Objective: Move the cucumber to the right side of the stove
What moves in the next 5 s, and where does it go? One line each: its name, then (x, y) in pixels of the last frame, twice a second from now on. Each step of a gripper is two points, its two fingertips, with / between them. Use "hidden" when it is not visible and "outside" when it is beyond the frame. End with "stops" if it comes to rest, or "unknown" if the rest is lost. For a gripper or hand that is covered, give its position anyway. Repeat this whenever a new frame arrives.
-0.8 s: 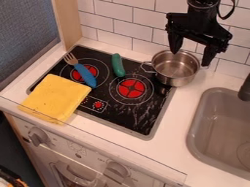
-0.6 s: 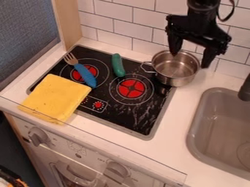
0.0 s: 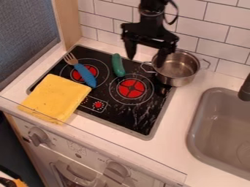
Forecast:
green cucumber: (118, 65) (118, 65) (118, 65) (114, 65) (109, 63) (111, 64) (145, 77) (179, 89) (184, 103) (182, 108) (178, 106)
black robot gripper: (131, 59)/(159, 67) (101, 62)/(128, 67) (105, 67)/(128, 72) (104, 68)/(124, 72) (100, 67)/(117, 69) (103, 68)/(119, 70) (135, 80)/(153, 84) (167, 93)/(187, 98) (174, 107)/(192, 113) (169, 110)/(191, 118) (162, 106)/(189, 118)

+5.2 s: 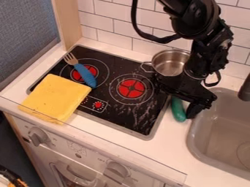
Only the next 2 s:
black robot gripper: (161, 107)/(189, 118) (161, 92)/(193, 100) (160, 79)/(195, 87) stops

